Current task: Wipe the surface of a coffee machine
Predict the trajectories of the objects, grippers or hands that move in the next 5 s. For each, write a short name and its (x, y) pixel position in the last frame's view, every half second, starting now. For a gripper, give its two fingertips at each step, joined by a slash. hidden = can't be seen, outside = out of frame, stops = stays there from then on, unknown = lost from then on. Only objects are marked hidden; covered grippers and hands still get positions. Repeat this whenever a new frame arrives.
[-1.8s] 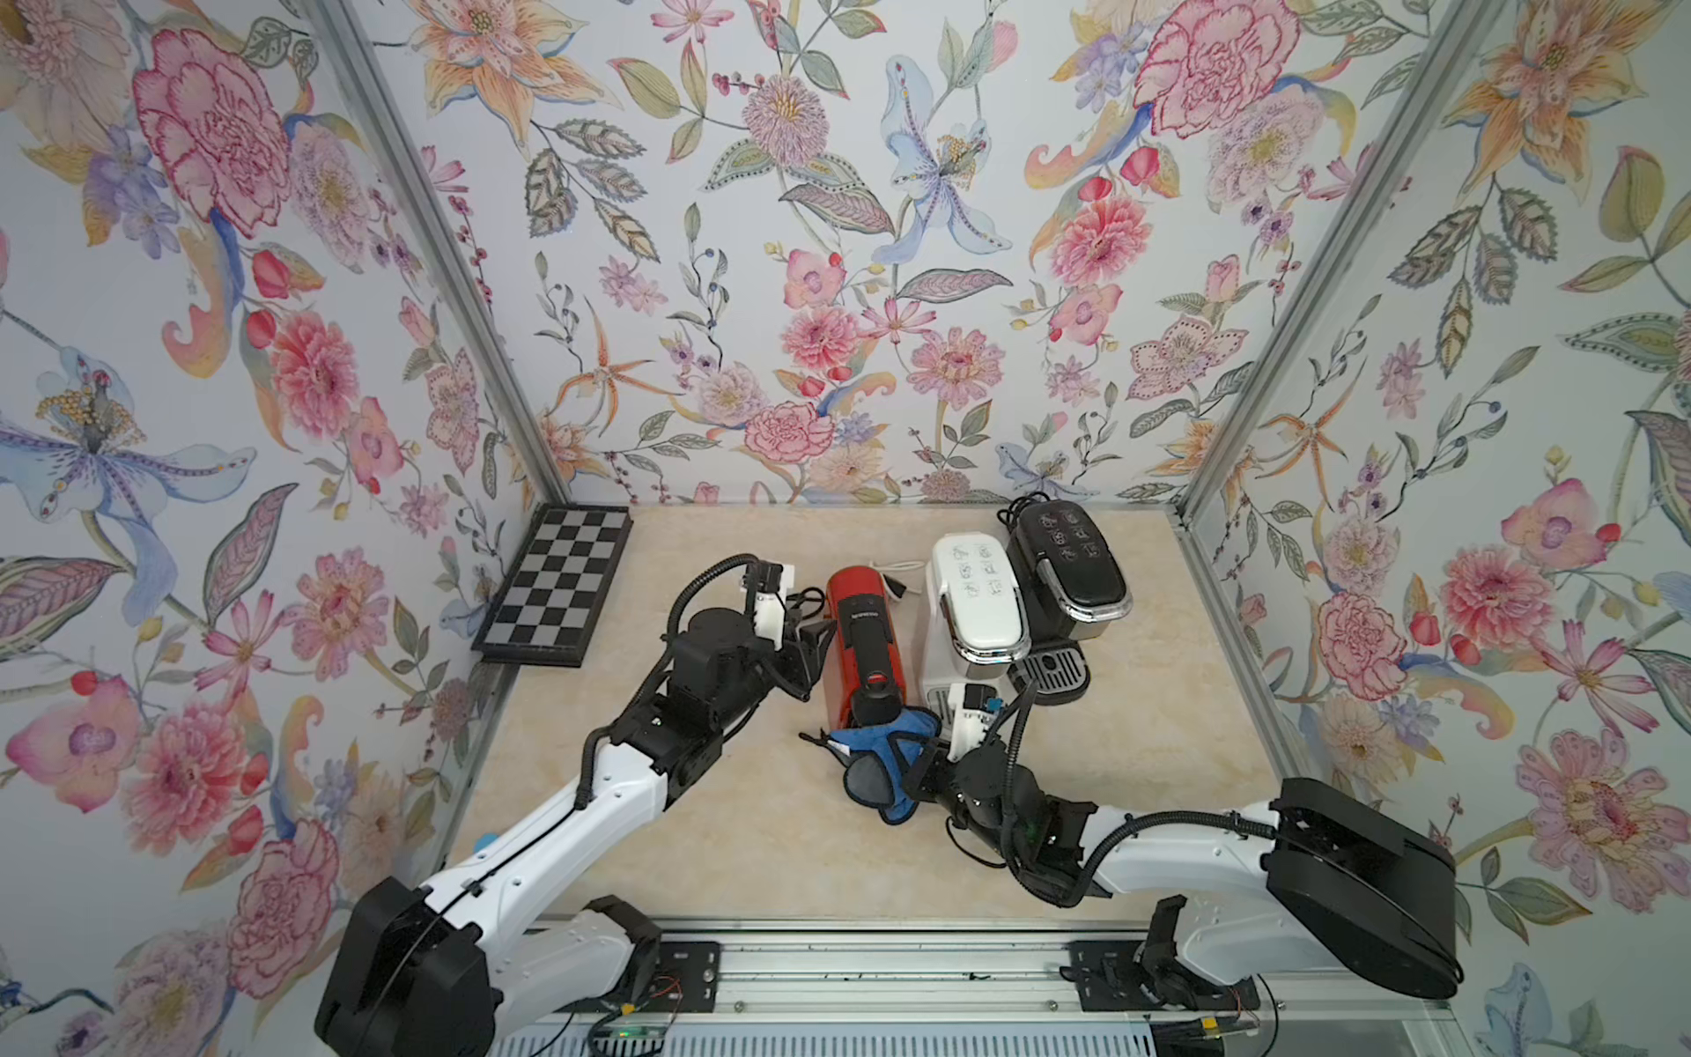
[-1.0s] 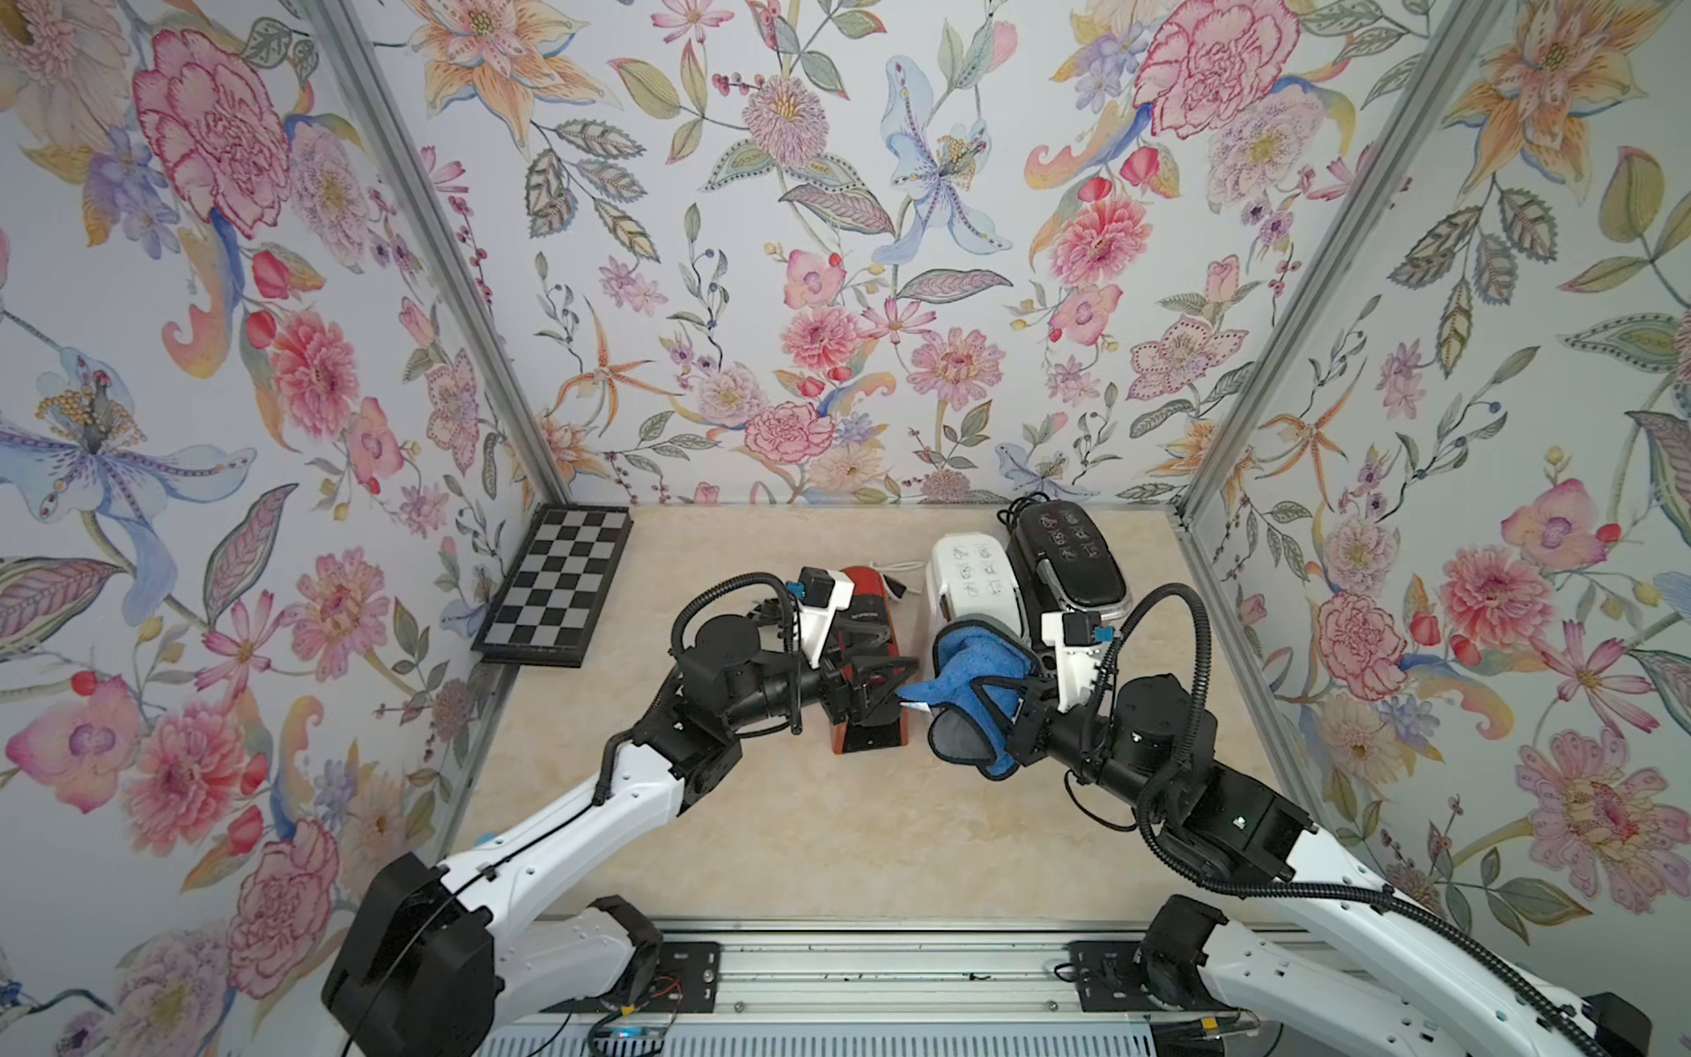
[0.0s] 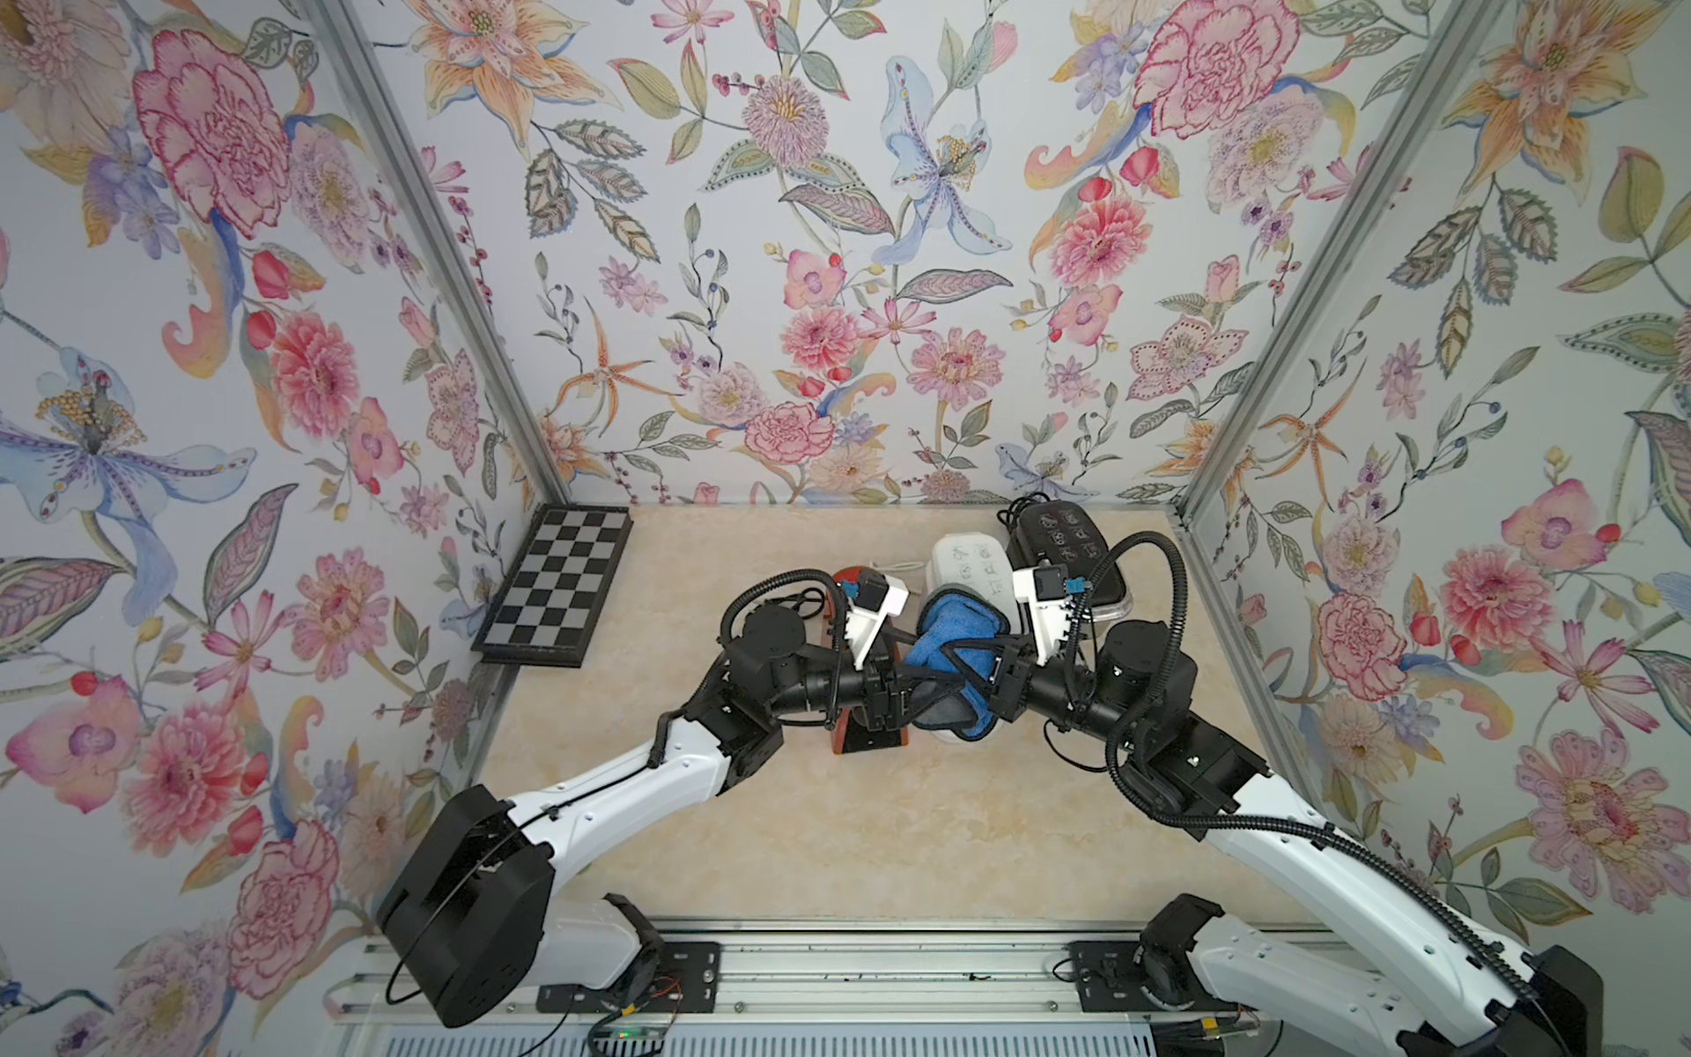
blue cleaning cloth: (956, 663) (922, 639) (855, 622) (806, 637) (815, 679) (816, 670) (822, 595) (820, 601) (814, 674) (816, 699) (825, 691)
robot's left gripper: (949, 655)/(964, 683) (947, 657)/(949, 659) (841, 605)/(844, 607) (807, 643)/(812, 643) (816, 692)/(821, 693) (817, 694)/(821, 695) (829, 594)/(833, 596) (819, 608)/(823, 609) (817, 683)/(821, 684) (835, 726)/(838, 728) (832, 708)/(837, 709)
robot's right gripper: (943, 643)/(946, 642) (932, 627)/(937, 624) (939, 631)/(957, 628) (930, 656)/(950, 655) (932, 658)/(953, 658) (937, 658)/(957, 659) (934, 659)/(954, 659) (931, 661)/(950, 661) (927, 668)/(947, 668) (902, 690)/(926, 690) (887, 687)/(910, 687)

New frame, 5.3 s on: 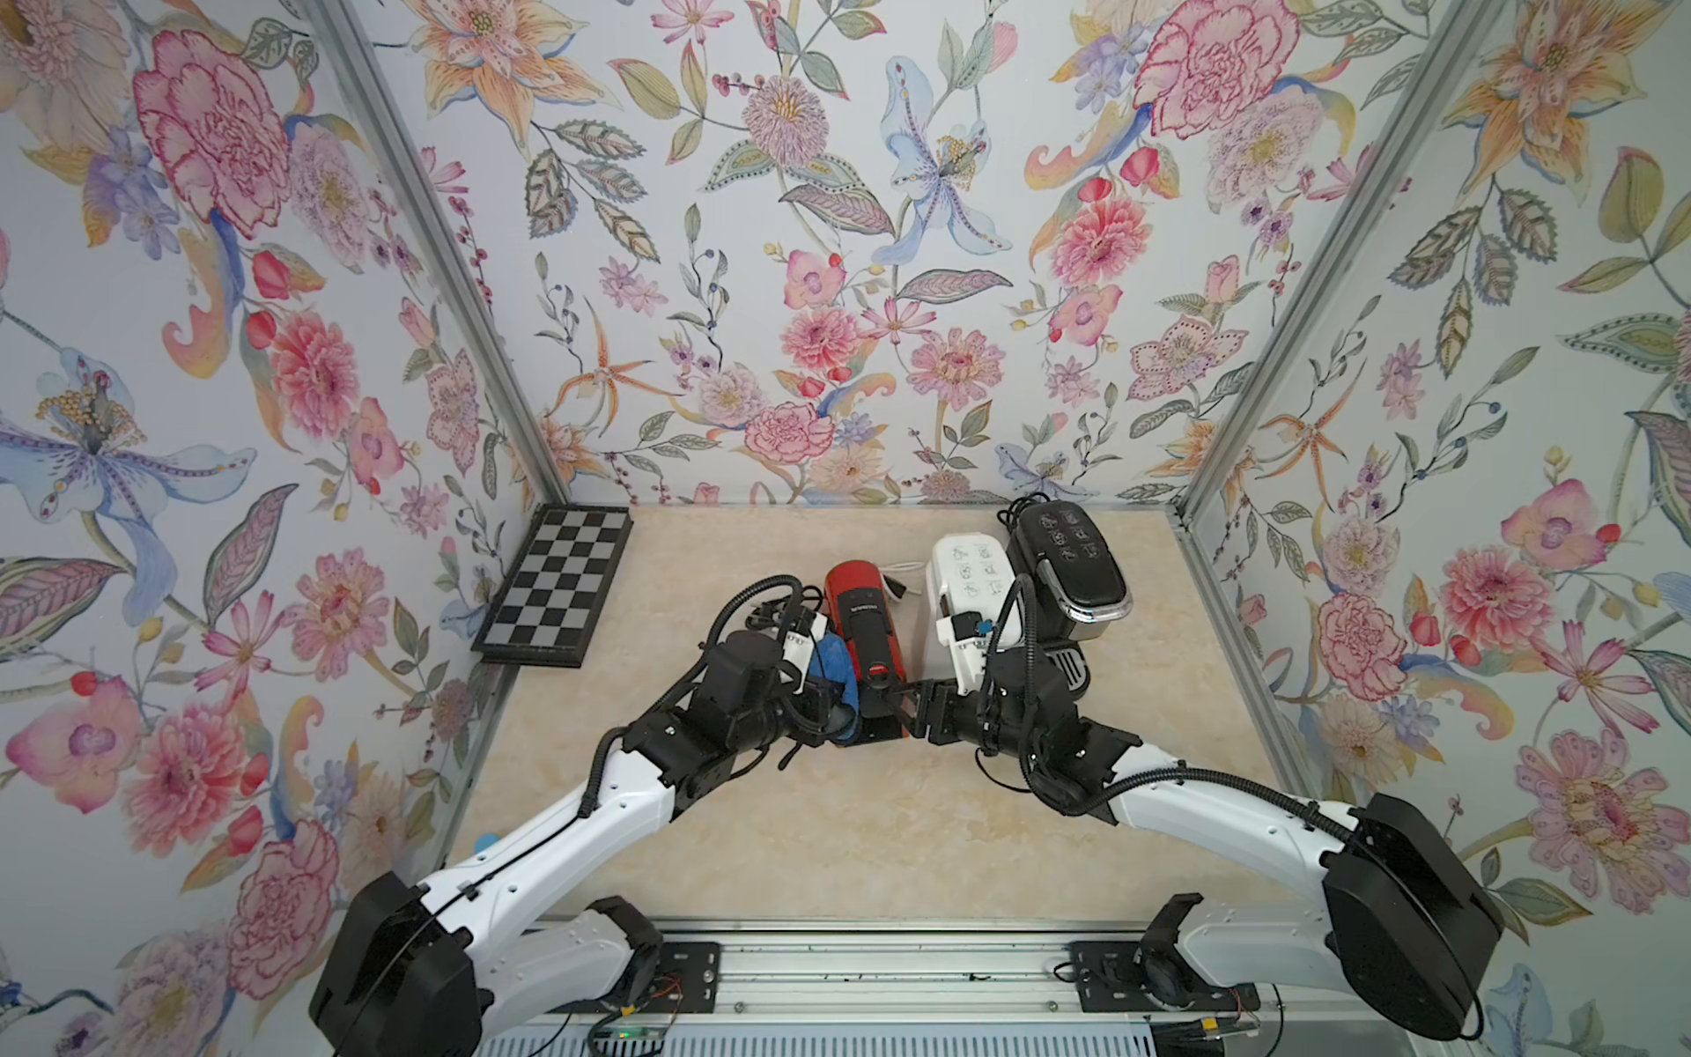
blue cleaning cloth: (830, 687) (851, 649) (829, 670) (802, 700) (804, 708) (804, 706) (798, 696) (779, 672) (747, 647) (711, 631) (698, 622)
red coffee machine: (864, 653) (864, 653) (864, 653) (864, 653) (864, 653) (863, 651) (857, 644) (829, 632) (786, 614) (756, 603) (749, 600)
robot's left gripper: (840, 687)/(844, 689) (858, 654)/(862, 656) (826, 683)/(831, 684) (805, 724)/(809, 725) (808, 717)/(812, 718) (808, 718)/(812, 719) (800, 702)/(804, 702) (789, 683)/(793, 683) (763, 653)/(768, 653) (725, 636)/(730, 635) (710, 624)/(715, 623)
robot's right gripper: (882, 692)/(906, 690) (875, 701)/(899, 700) (890, 700)/(914, 699) (897, 725)/(923, 724) (927, 774)/(932, 774) (922, 742)/(928, 743) (891, 722)/(898, 723) (838, 675)/(846, 677) (797, 660)/(804, 662) (751, 655)/(758, 657) (736, 667)/(742, 668)

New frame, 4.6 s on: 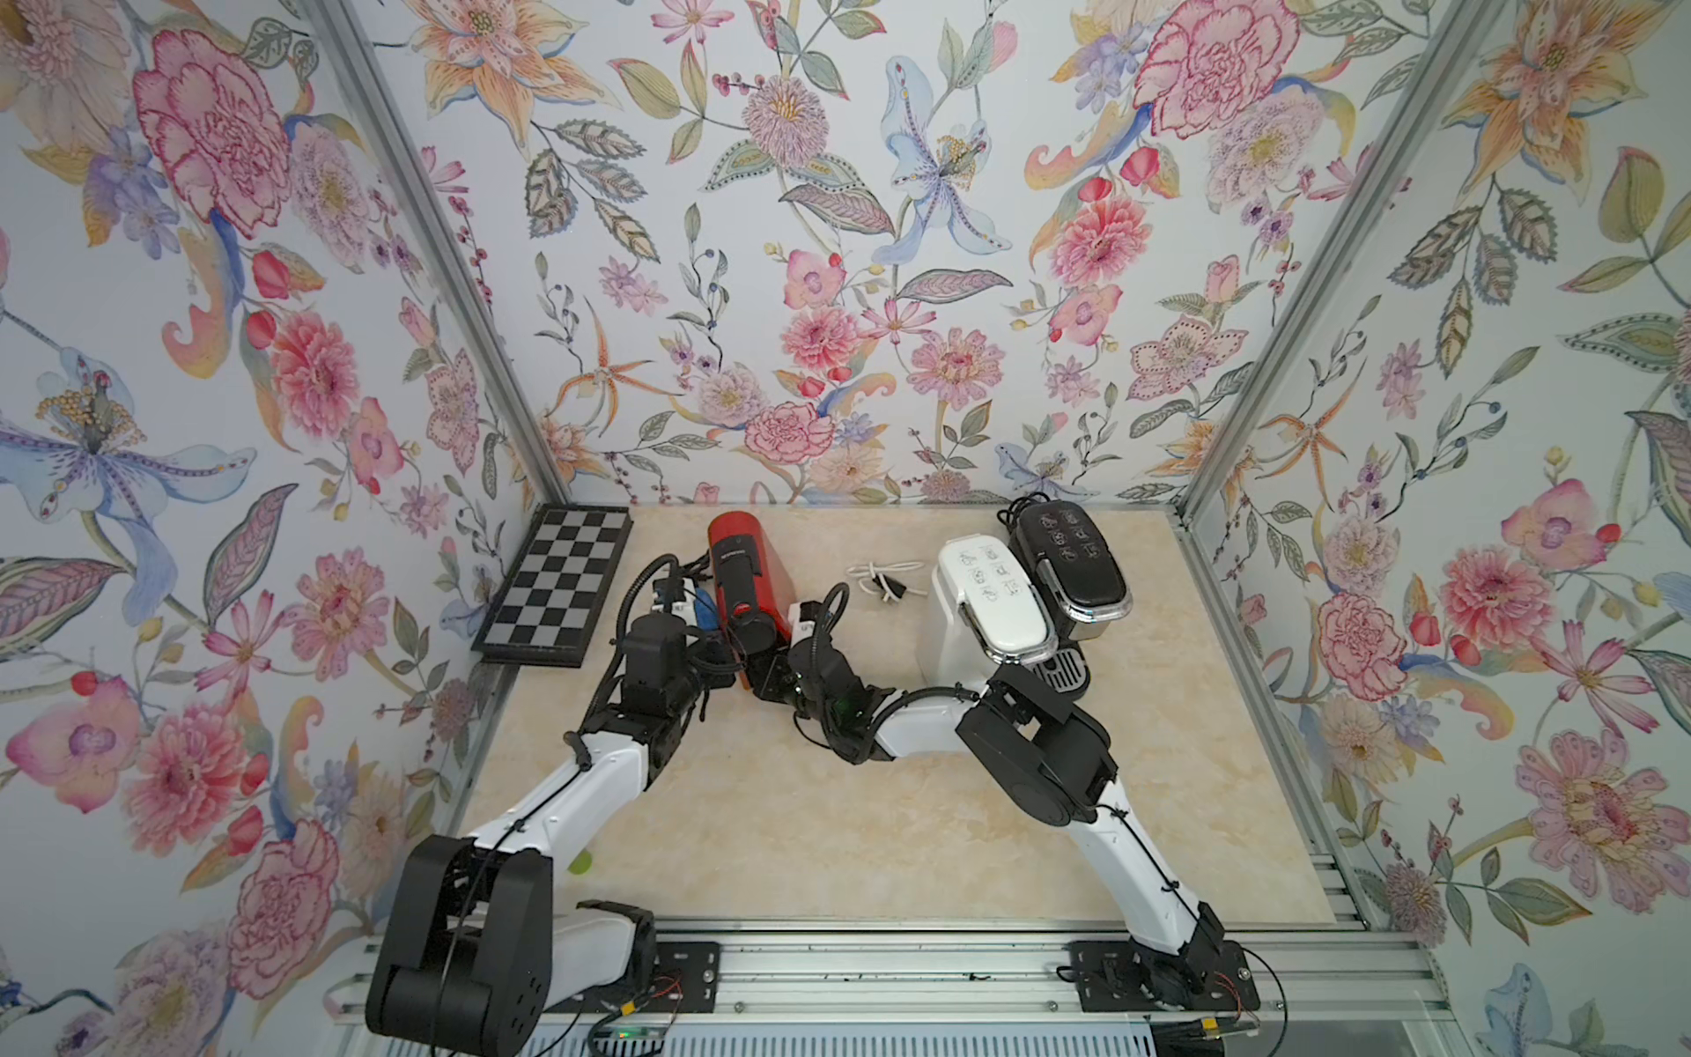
blue cleaning cloth: (703, 629) (697, 620) (686, 602) (698, 567) (864, 591) (929, 588) (942, 590) (919, 592) (896, 597) (898, 635) (896, 658)
robot's left gripper: (718, 634)/(723, 634) (707, 622)/(712, 622) (699, 613)/(704, 612) (710, 576)/(716, 576) (878, 606)/(883, 607) (955, 587)/(960, 589) (950, 596)/(955, 597) (917, 588)/(922, 588) (901, 597)/(906, 599) (899, 665)/(902, 667) (910, 661)/(914, 663)
robot's right gripper: (745, 660)/(752, 661) (734, 670)/(741, 672) (747, 711)/(761, 712) (797, 680)/(813, 677) (969, 621)/(986, 621) (1063, 629)/(1082, 634) (1040, 643)/(1059, 648) (988, 664)/(1007, 665) stops

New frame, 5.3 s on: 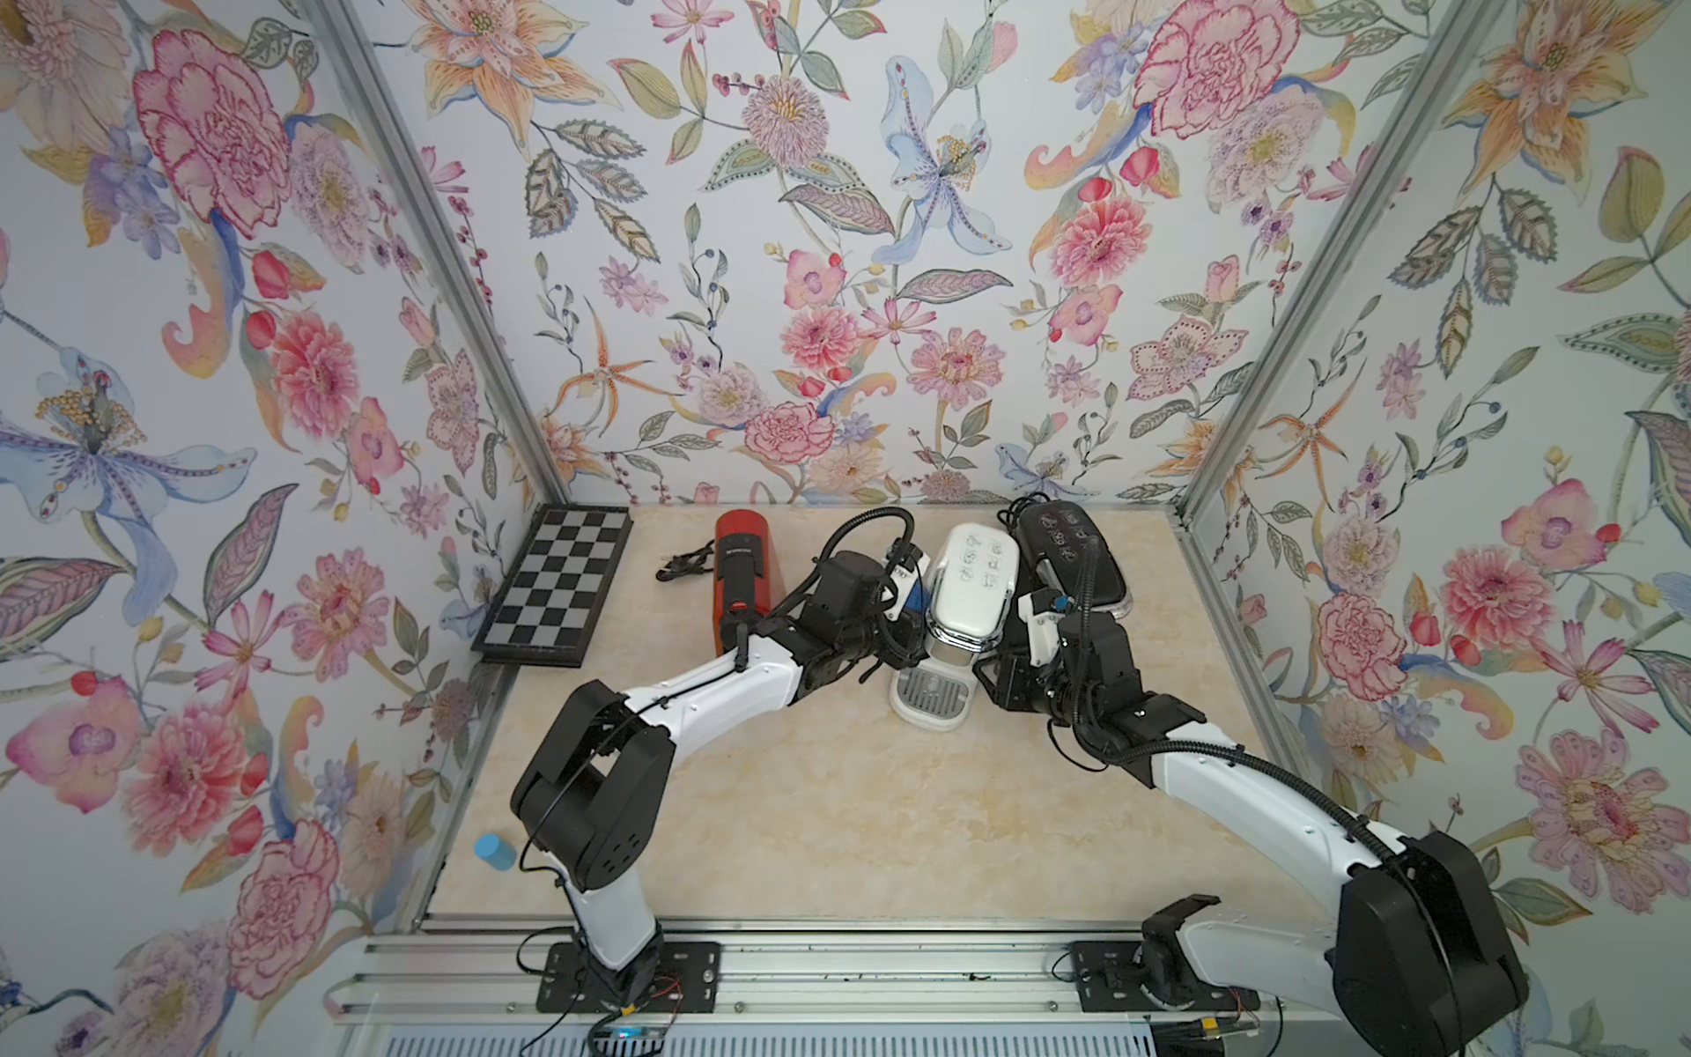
blue cleaning cloth: (906, 616) (905, 650) (904, 697) (916, 700) (918, 708) (930, 710) (937, 713) (909, 703) stops
robot's left gripper: (923, 620)/(927, 622) (912, 643)/(916, 645) (903, 708)/(907, 710) (929, 685)/(932, 687) (919, 712)/(923, 714) (945, 699)/(948, 700) (947, 710)/(950, 711) (898, 712)/(901, 712) (948, 685)/(951, 686) (943, 698)/(946, 699) (899, 698)/(903, 699)

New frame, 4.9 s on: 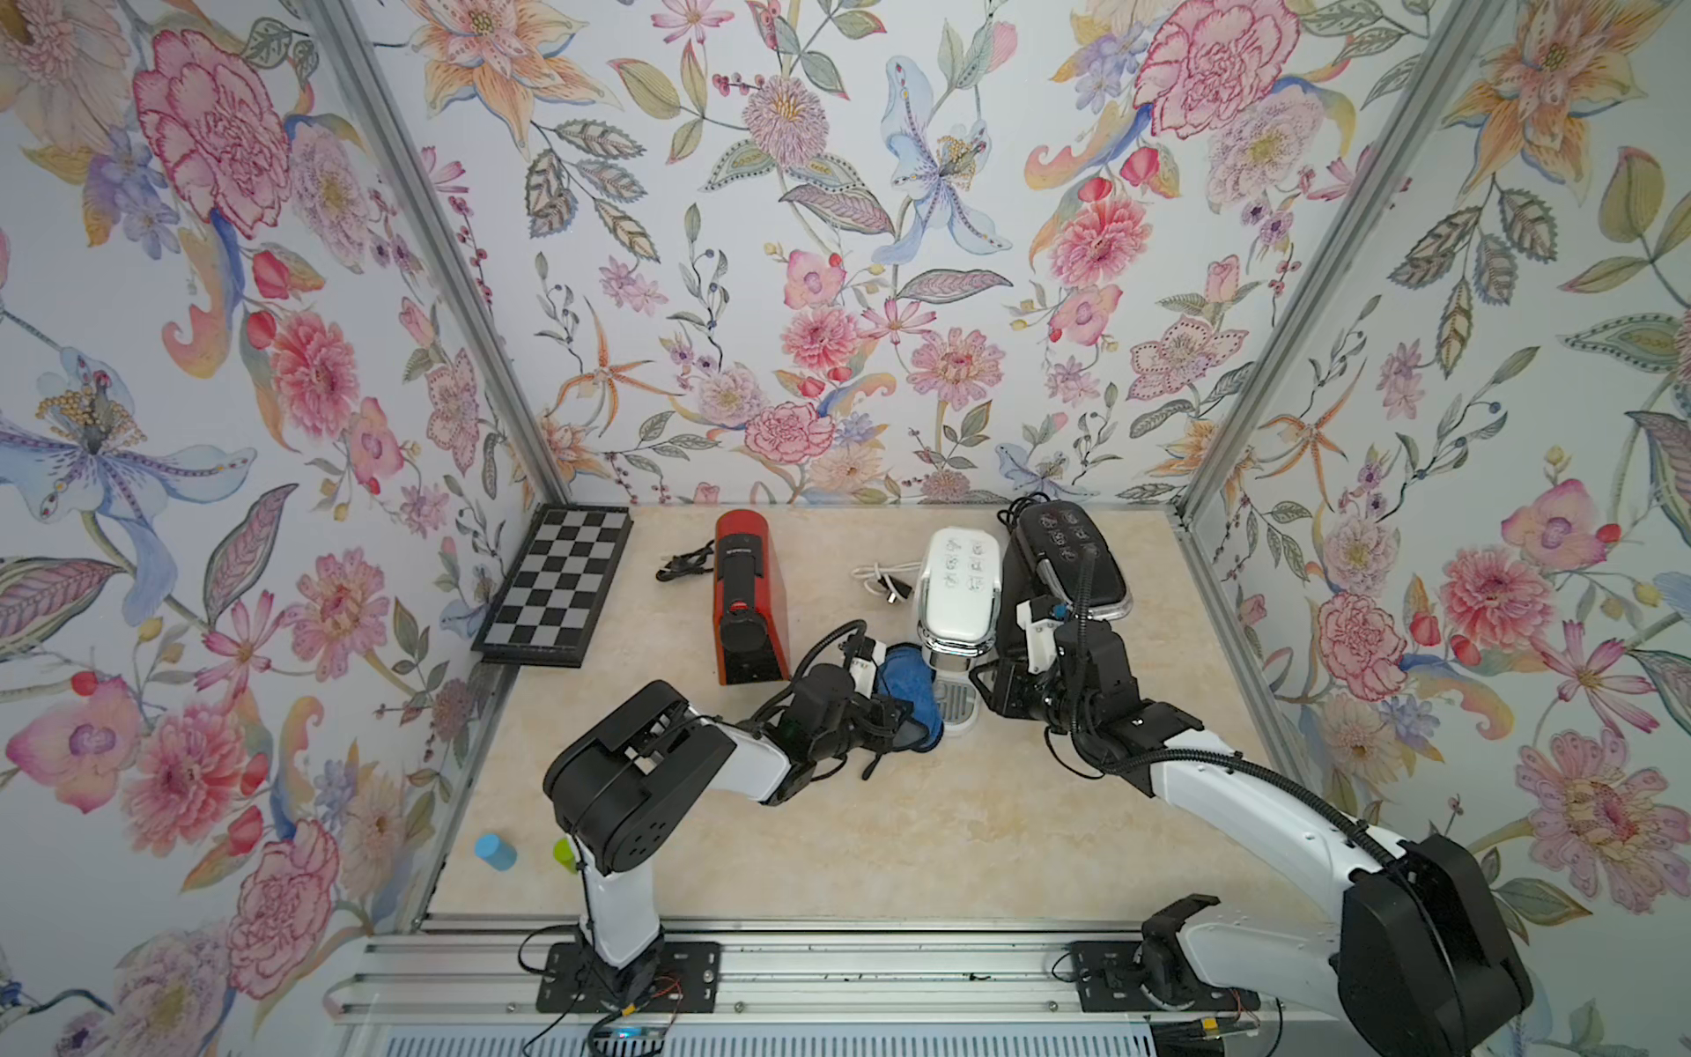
blue cleaning cloth: (906, 698) (901, 684) (895, 691) (879, 682) (870, 663) (882, 670) (900, 667) (943, 634) (951, 576) (970, 539) (994, 563)
robot's left gripper: (907, 705)/(911, 706) (911, 665)/(915, 666) (914, 696)/(917, 696) (880, 682)/(883, 683) (862, 667)/(866, 668) (900, 680)/(903, 683) (913, 679)/(916, 682) (886, 652)/(917, 685) (857, 658)/(892, 685) (846, 667)/(882, 691) (848, 671)/(884, 692)
robot's right gripper: (971, 673)/(992, 675) (971, 671)/(993, 673) (971, 671)/(993, 674) (970, 672)/(992, 675) (961, 675)/(988, 677) (909, 675)/(939, 663) (889, 663)/(904, 657) (944, 620)/(947, 620) (959, 560)/(963, 561) (985, 530)/(990, 530) (1013, 566)/(1018, 566)

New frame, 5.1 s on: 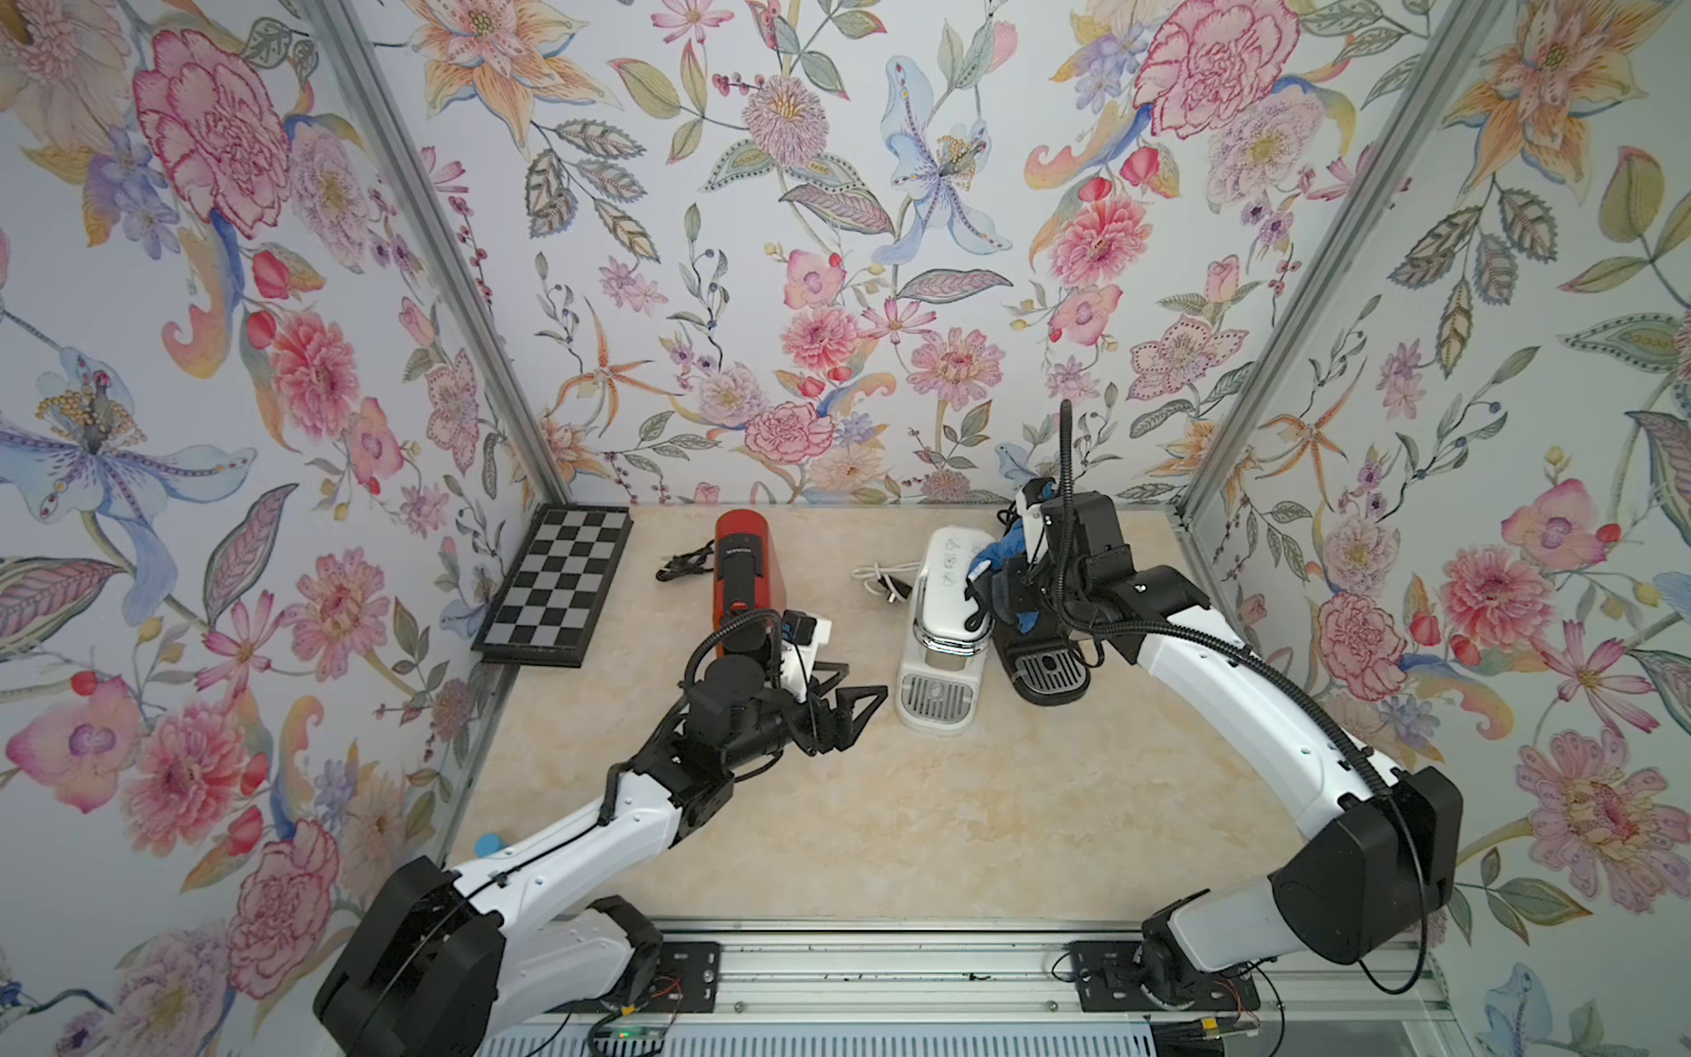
blue cleaning cloth: (999, 568) (996, 589) (971, 626) (945, 663) (919, 696) (906, 691) (937, 598) (931, 499) (925, 517) (922, 536) (931, 580)
white coffee machine: (948, 624) (938, 621) (917, 620) (896, 619) (879, 618) stops
robot's left gripper: (849, 670)/(885, 691) (855, 657)/(893, 676) (887, 595)/(927, 611) (891, 589)/(929, 602) (848, 578)/(889, 587) stops
robot's right gripper: (1010, 570)/(1015, 569) (994, 578)/(999, 577) (993, 630)/(997, 629) (969, 670)/(973, 669) (922, 685)/(926, 684) (917, 684)/(921, 684) (938, 590)/(942, 590) (922, 498)/(926, 498) (894, 518)/(896, 518) (897, 544)/(900, 544) (906, 594)/(909, 594)

